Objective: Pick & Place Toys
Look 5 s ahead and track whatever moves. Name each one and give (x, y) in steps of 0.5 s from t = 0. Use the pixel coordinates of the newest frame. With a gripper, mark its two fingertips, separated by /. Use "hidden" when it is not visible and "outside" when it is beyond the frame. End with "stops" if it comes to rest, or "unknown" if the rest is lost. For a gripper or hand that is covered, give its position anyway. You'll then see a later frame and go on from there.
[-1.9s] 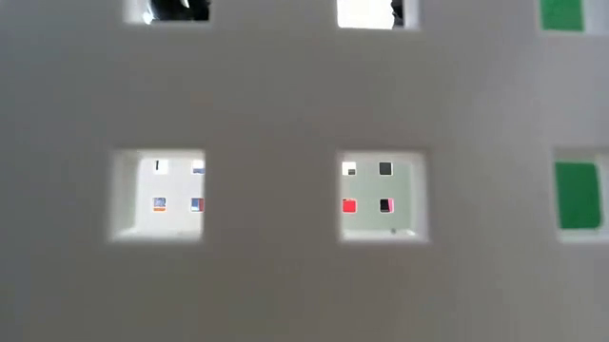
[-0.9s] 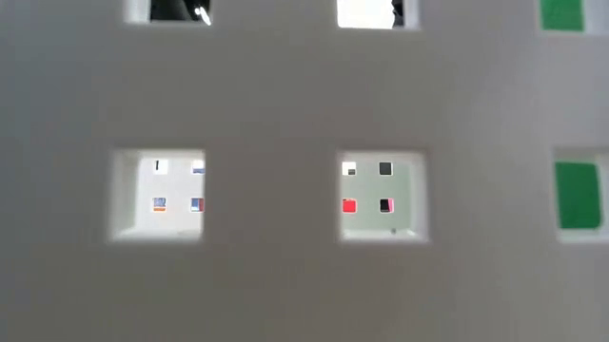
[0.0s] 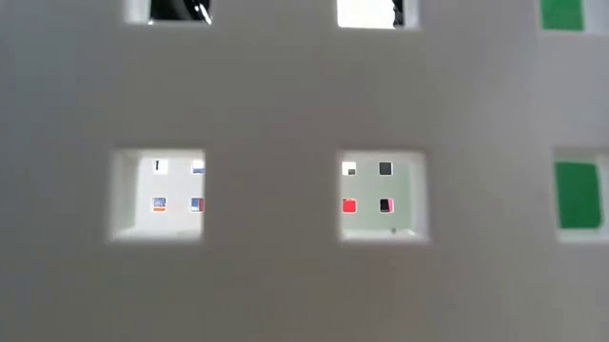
red toy with dark round centre: (228, 205) hidden hidden hidden hidden hidden hidden hidden hidden (328, 0) (304, 5)
black robot gripper: outside outside outside (217, 182)/(249, 182) outside outside outside (372, 28)/(309, 24) outside outside outside

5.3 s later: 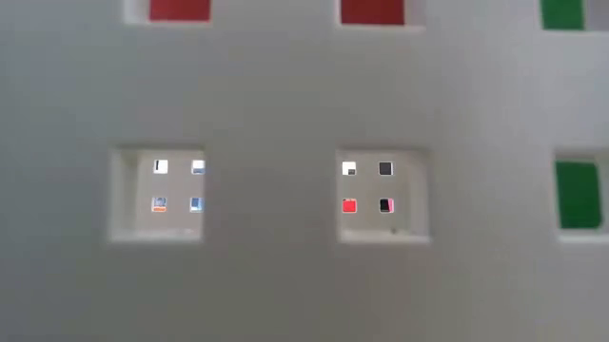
red toy with dark round centre: (281, 10) (283, 35) (295, 83) (307, 96) (319, 128) (330, 159) (335, 171) stops

